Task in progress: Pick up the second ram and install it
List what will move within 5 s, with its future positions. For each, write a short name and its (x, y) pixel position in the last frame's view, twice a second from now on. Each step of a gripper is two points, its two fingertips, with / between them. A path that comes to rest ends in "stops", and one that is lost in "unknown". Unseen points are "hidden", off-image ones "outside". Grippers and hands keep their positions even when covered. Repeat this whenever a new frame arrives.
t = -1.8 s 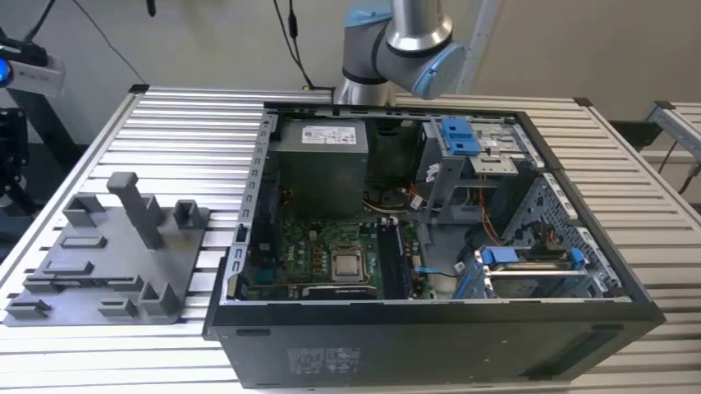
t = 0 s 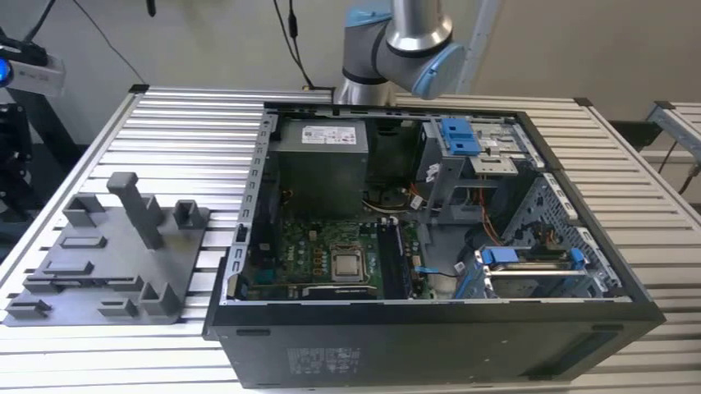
gripper: (32, 213)/(24, 225) (36, 207)/(19, 231) (37, 207)/(21, 231) (40, 206)/(24, 230) (40, 208)/(25, 232) (43, 213)/(28, 236) (44, 215)/(29, 238) (46, 217)/(31, 240) (49, 221)/(35, 244) (52, 225)/(39, 248) (56, 229)/(43, 252)

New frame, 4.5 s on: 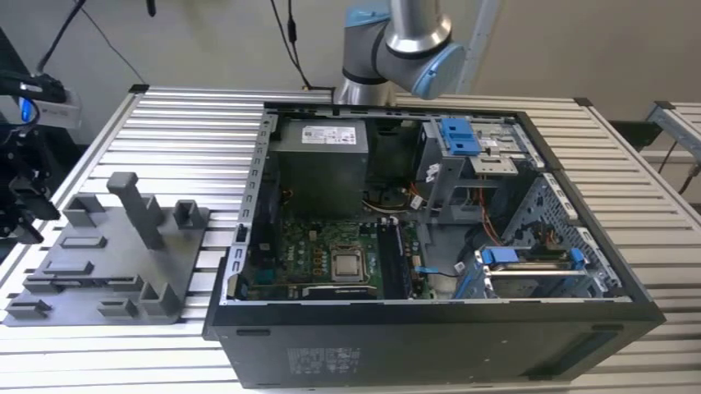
gripper: (52, 225)/(39, 248) (56, 229)/(43, 252) (59, 233)/(46, 256) (63, 238)/(50, 261) (66, 243)/(54, 266) (69, 249)/(58, 271) (73, 254)/(61, 276) (76, 258)/(65, 280) (79, 262)/(68, 284) (82, 265)/(72, 288) (86, 269)/(76, 291)

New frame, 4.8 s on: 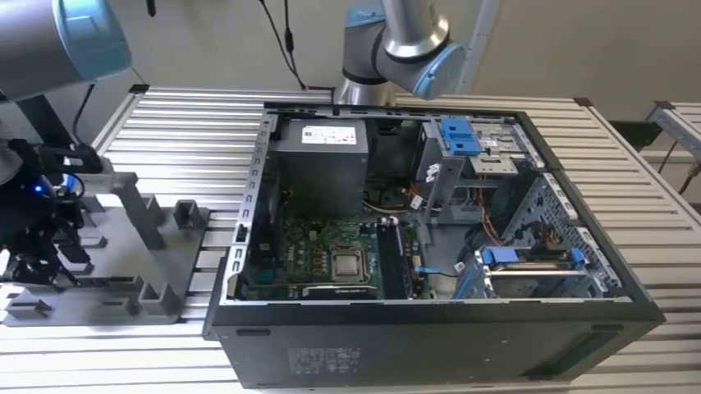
gripper: (84, 268)/(74, 290) (88, 271)/(78, 293) (92, 273)/(83, 295) (96, 275)/(87, 296) (95, 277)/(86, 298) (94, 276)/(86, 298) (93, 276)/(84, 297) (92, 276)/(83, 297) (91, 277)/(84, 297) (90, 281)/(86, 292) (89, 284)/(87, 289)

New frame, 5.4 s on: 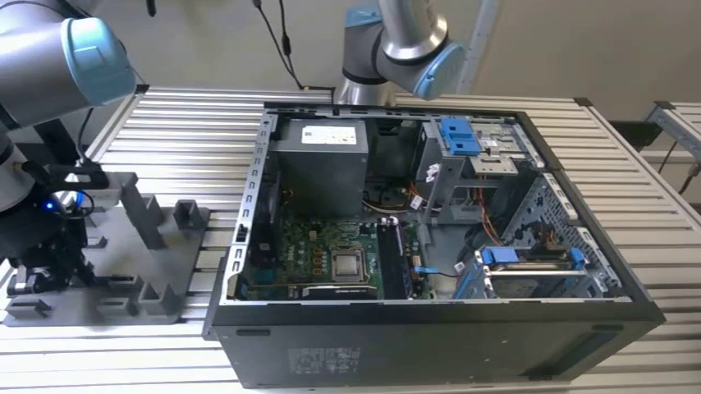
RAM stick: (82, 282) (82, 282) (82, 282) (82, 282) (82, 282) (80, 280) (75, 275) (72, 271) (69, 267) (66, 263) (65, 262)
gripper: (89, 284)/(87, 289) (89, 284)/(87, 289) (88, 285)/(87, 288) (88, 285)/(87, 288) (88, 285)/(87, 288) (86, 283)/(84, 285) (79, 276)/(78, 279) (75, 271)/(74, 274) (72, 268)/(71, 271) stops

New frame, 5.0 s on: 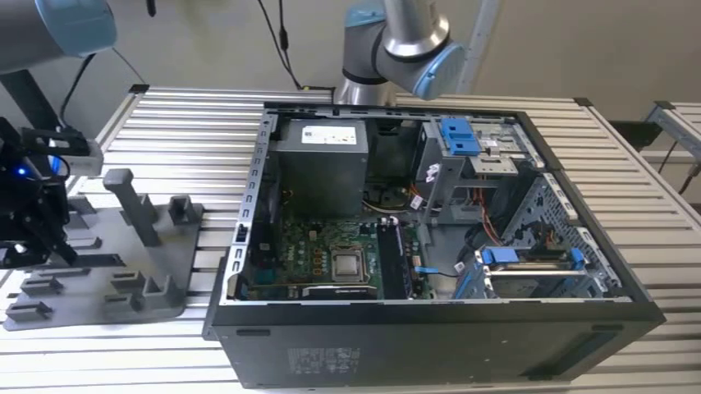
RAM stick: (65, 262) (61, 257) (58, 254) (55, 250) (52, 247) (49, 243) (45, 237) (41, 232) (37, 228) (33, 221) (26, 213)
gripper: (69, 265)/(68, 267) (65, 260)/(63, 263) (62, 257)/(61, 260) (60, 254)/(58, 257) (56, 250)/(55, 253) (52, 246)/(51, 249) (47, 241)/(46, 244) (43, 236)/(41, 239) (37, 230)/(35, 233) (31, 224)/(29, 227) (23, 215)/(21, 219)

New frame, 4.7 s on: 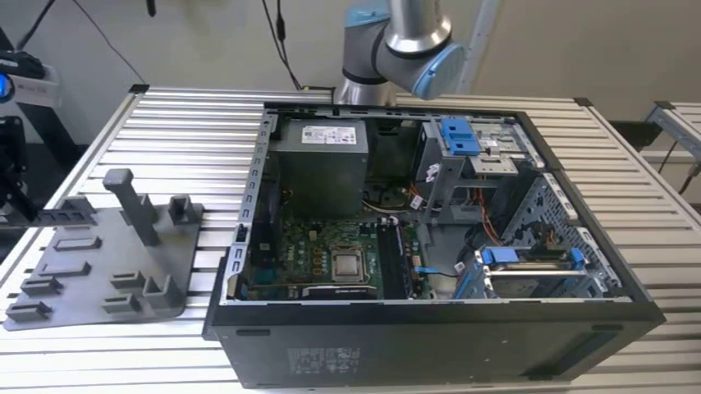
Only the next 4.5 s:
RAM stick: (31, 218) (24, 209) (15, 200) (5, 189) (9, 186) (13, 182) (17, 178) (21, 175) (32, 174) (44, 174)
gripper: (28, 221)/(26, 224) (20, 212)/(18, 215) (9, 201)/(7, 204) outside outside outside (7, 178)/(5, 181) (24, 178)/(22, 181) (36, 178)/(34, 181) (50, 178)/(48, 181)

